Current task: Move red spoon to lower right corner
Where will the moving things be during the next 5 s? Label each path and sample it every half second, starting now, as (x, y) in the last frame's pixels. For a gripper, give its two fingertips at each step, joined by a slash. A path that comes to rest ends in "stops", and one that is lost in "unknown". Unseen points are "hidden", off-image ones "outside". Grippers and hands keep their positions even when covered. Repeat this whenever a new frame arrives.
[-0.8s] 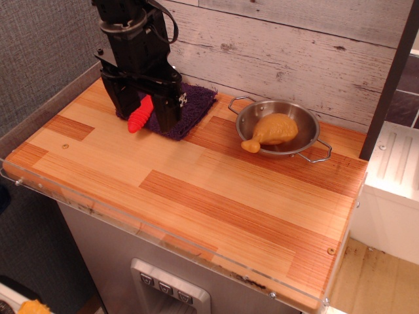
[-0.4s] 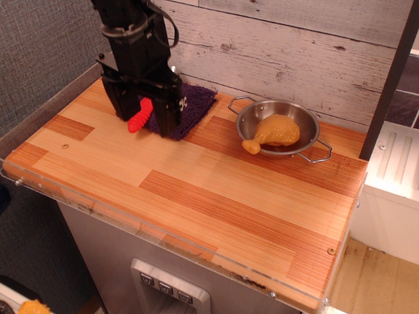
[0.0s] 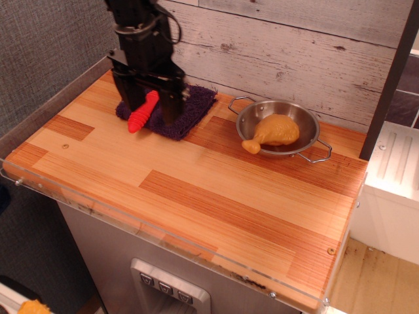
red-handled metal spoon: (151, 100) (151, 100) (151, 100) (151, 100) (152, 100) (153, 97) (156, 90) (194, 125) (247, 175) (267, 193) (275, 194)
black robot gripper: (134, 109)/(170, 124) (124, 100)/(159, 112) (120, 104)/(157, 115) (125, 109)/(157, 118) (130, 112)/(155, 120) (133, 109)/(152, 116) (134, 103)/(154, 112) (171, 141)/(192, 150) (220, 194)/(246, 205) (240, 213)/(268, 225) (248, 213)/(276, 225)

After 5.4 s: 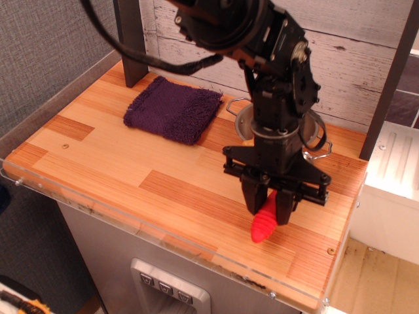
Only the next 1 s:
black robot gripper: (255, 213)/(282, 224) (247, 210)/(291, 227) (217, 181)/(271, 206)

